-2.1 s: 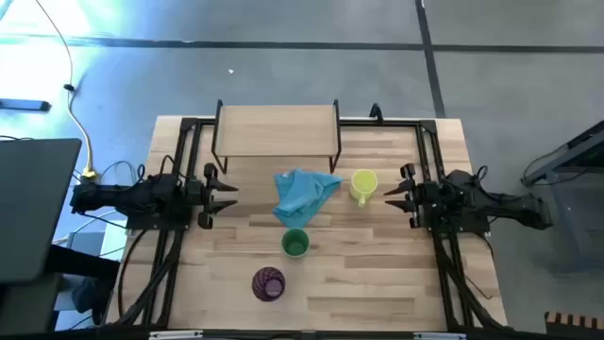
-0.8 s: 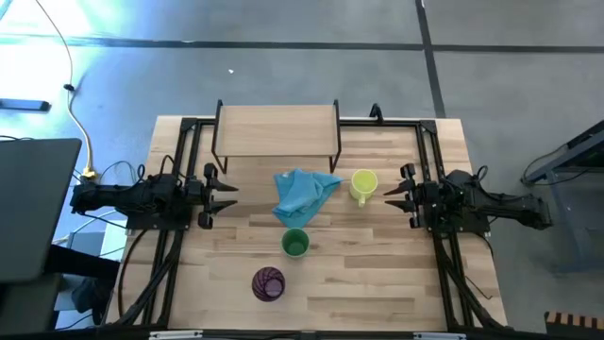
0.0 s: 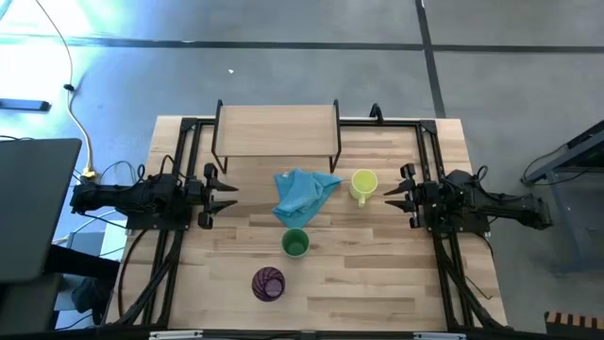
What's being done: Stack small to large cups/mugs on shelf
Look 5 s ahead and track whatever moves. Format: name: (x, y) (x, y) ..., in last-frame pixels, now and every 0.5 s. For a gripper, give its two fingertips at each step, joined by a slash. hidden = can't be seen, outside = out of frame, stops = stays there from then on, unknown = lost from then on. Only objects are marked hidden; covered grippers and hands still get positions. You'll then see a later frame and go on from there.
robot's right gripper: (384, 201)/(383, 195) (387, 198)/(385, 193) (382, 198)/(381, 192) (384, 195)/(383, 189) (385, 195)/(384, 189) (386, 194)/(385, 189) (383, 202)/(381, 196) (369, 201)/(368, 195) (348, 210)/(346, 204) (319, 217)/(317, 212) (287, 238)/(286, 233)

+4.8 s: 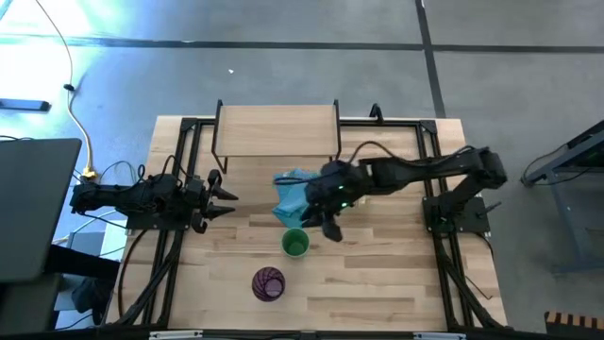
robot's right gripper: (300, 228)/(299, 223) (278, 247)/(277, 241) (276, 253)/(275, 247) (271, 262)/(270, 251) (271, 269)/(271, 258) (270, 269)/(271, 258) (269, 273)/(269, 262) stops

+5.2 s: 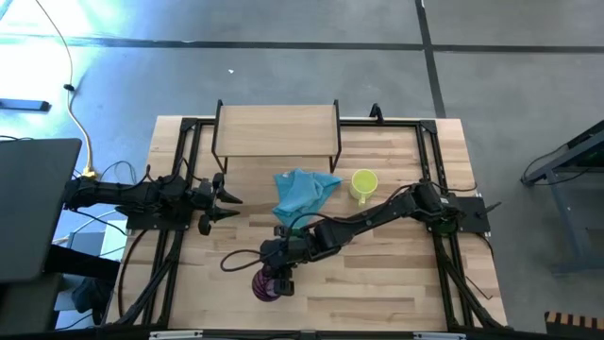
purple translucent cup: (268, 284) (268, 284) (269, 283) (267, 283) (268, 280) (266, 272) (267, 263) (270, 248) (276, 225) (283, 201) (299, 164)
robot's right gripper: (265, 272)/(265, 264) (266, 269)/(266, 269) (265, 269)/(265, 269) (264, 268)/(264, 268) (265, 264)/(265, 264) (267, 253)/(267, 253) (267, 241)/(267, 241) (264, 237)/(264, 237) (267, 217)/(267, 217) (282, 182)/(282, 182) (301, 144)/(301, 144)

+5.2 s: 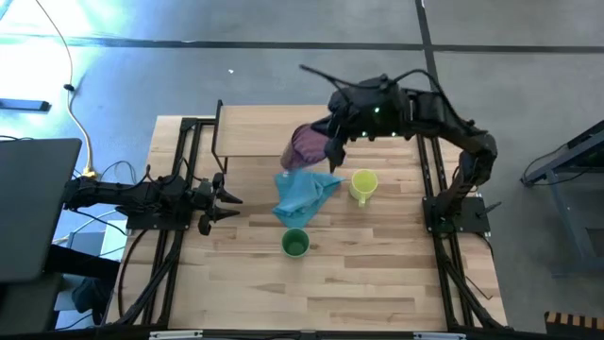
purple translucent cup: (306, 147) (315, 116) (321, 93) (325, 87) (327, 86) (325, 92) (322, 98) (319, 104) (318, 108) stops
robot's right gripper: (313, 126)/(313, 126) (325, 97)/(325, 97) (335, 74)/(335, 74) (336, 68)/(336, 68) (346, 67)/(346, 67) (337, 73)/(337, 73) (328, 84)/(328, 84) (329, 89)/(329, 89) (325, 89)/(325, 89) stops

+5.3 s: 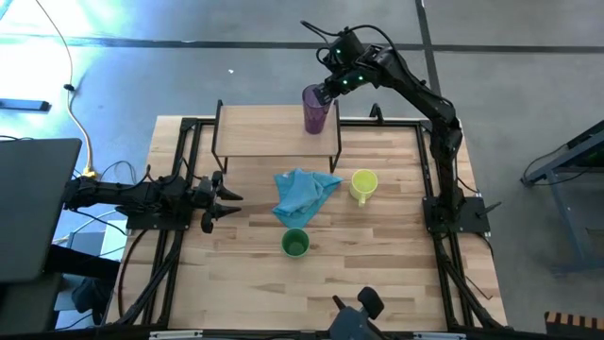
robot's right gripper: (324, 91)/(324, 91) (323, 92)/(323, 92) (322, 93)/(322, 93) (322, 96)/(325, 95) (320, 97)/(323, 95) (317, 98)/(323, 94) (317, 97)/(323, 93) (322, 91)/(328, 86) (334, 82)/(340, 77) (357, 97)/(362, 91) (365, 132)/(369, 124)

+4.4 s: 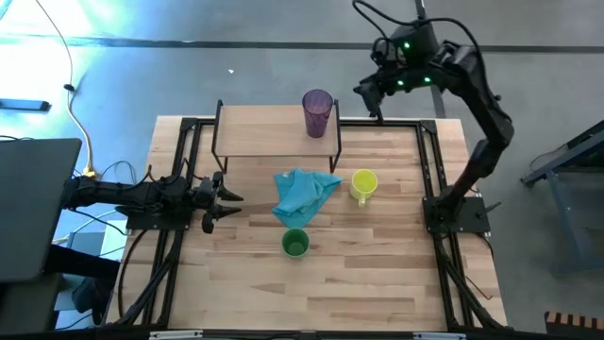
robot's left gripper: (244, 201)/(242, 210) (244, 201)/(242, 210) (242, 209)/(239, 218) (242, 208)/(238, 216) (242, 206)/(237, 216) (250, 201)/(246, 211) (274, 209)/(272, 219) (290, 217)/(288, 227) (294, 217)/(292, 228) (299, 220)/(297, 230) (299, 222)/(297, 232)
robot's right gripper: (353, 92)/(359, 86) (365, 123)/(369, 115) (370, 159)/(374, 152) (368, 174)/(372, 167) (358, 167)/(360, 159) (357, 166)/(359, 158) (356, 166)/(358, 157) stops

